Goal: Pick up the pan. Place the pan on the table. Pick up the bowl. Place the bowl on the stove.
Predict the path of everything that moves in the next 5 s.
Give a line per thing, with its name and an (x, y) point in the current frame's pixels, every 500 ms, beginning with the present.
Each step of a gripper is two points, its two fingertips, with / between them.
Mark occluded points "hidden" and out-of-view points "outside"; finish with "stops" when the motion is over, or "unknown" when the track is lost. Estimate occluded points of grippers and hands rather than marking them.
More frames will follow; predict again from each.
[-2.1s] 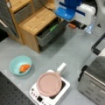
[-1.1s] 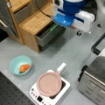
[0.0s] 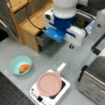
gripper: (57, 39)/(70, 47) (59, 44)/(72, 52) (58, 49)/(71, 56) (57, 54)/(69, 62) (56, 57)/(68, 65) (55, 60)/(67, 68) (54, 62)/(66, 70) (54, 64)/(65, 72) (55, 64)/(65, 72) (55, 64)/(66, 73) (55, 65)/(66, 73)

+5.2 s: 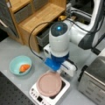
pink pan with white handle: (50, 83) (50, 83) (49, 82) (49, 82) (49, 82) (51, 77) (53, 71) (57, 65) (63, 58) (67, 54) (68, 55)
gripper: (55, 65)/(66, 73) (56, 65)/(66, 73) (59, 68)/(63, 71) (60, 68)/(62, 70) (60, 68)/(62, 70) (61, 65)/(63, 67) (63, 58)/(65, 60) (66, 52)/(69, 54) (73, 44)/(76, 45) (76, 43)/(78, 44) (76, 43)/(79, 45)

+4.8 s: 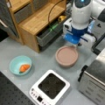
pink pan with white handle: (68, 55) (69, 56) (69, 58) (69, 58) (69, 58) (69, 59) stops
gripper: (76, 43)/(79, 45) (76, 44)/(79, 46) (77, 46)/(79, 48) (77, 46)/(79, 48) (76, 46)/(79, 48) (72, 44)/(82, 50) (71, 44)/(82, 50) (71, 43)/(82, 49) (71, 40)/(82, 46) (71, 35)/(82, 41) (69, 29)/(82, 36)

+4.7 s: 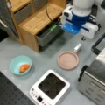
gripper: (70, 32)/(82, 39) (68, 26)/(81, 33) (62, 25)/(75, 33) (50, 30)/(63, 38) (42, 29)/(54, 37) (32, 31)/(44, 39) (25, 36)/(37, 44) (20, 42)/(31, 50) (15, 44)/(26, 52) (10, 43)/(21, 50) (8, 44)/(18, 50)

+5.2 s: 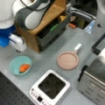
gripper: (8, 45)/(18, 51) (7, 48)/(17, 55) (7, 50)/(17, 57) (8, 52)/(17, 58) (7, 53)/(17, 59) (8, 55)/(18, 62) (9, 57)/(18, 63) (9, 58)/(19, 64) (9, 58)/(19, 64) (12, 60)/(17, 63) (14, 62)/(15, 62)

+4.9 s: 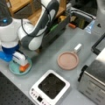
teal bowl: (20, 65) (21, 65) (21, 65) (20, 64) (20, 62) (20, 61) (24, 66) (29, 71) (33, 75) (38, 79) (43, 82)
orange toy carrot: (24, 68) (24, 68) (24, 68) (23, 67) (23, 65) (23, 64) (28, 69) (32, 74) (37, 79) (42, 83) (46, 86)
gripper: (14, 62)/(15, 62) (14, 61)/(15, 62) (14, 61)/(15, 61) (13, 59)/(14, 59) (12, 57)/(13, 57) (12, 56)/(13, 57) (17, 60)/(17, 60) (21, 63)/(22, 64) (26, 69)/(27, 69) (31, 73)/(31, 73) (37, 77)/(37, 77)

